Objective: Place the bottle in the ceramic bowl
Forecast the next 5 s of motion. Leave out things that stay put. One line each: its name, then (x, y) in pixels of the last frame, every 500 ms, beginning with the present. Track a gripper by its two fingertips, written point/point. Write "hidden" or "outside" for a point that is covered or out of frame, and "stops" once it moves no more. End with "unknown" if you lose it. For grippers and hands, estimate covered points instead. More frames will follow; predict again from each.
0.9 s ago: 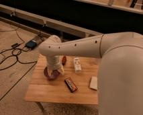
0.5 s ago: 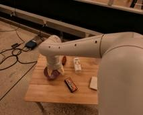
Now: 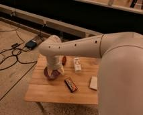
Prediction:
robot's right gripper: (50, 76)/(64, 74) (50, 76)/(64, 74) (50, 76)/(64, 74) (50, 76)/(64, 74) (57, 73)/(70, 71) (66, 69)/(78, 68) (70, 66)/(81, 65) (71, 65)/(81, 64) (72, 66)/(82, 65) (71, 65)/(81, 64) (74, 65)/(79, 65)

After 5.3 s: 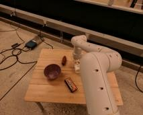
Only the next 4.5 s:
clear plastic bottle with white label: (77, 66) (74, 63) (65, 64) (57, 65) (54, 67) (53, 69) (53, 70) (53, 71) (53, 71) (53, 72)
robot's right gripper: (75, 65)/(77, 65) (72, 63)/(73, 63) (63, 62)/(64, 61) (53, 62)/(54, 61) (52, 63)/(52, 63) (52, 67)/(52, 66) (49, 69)/(55, 66) (46, 71)/(57, 64) (46, 72)/(58, 65) (48, 69)/(61, 63)

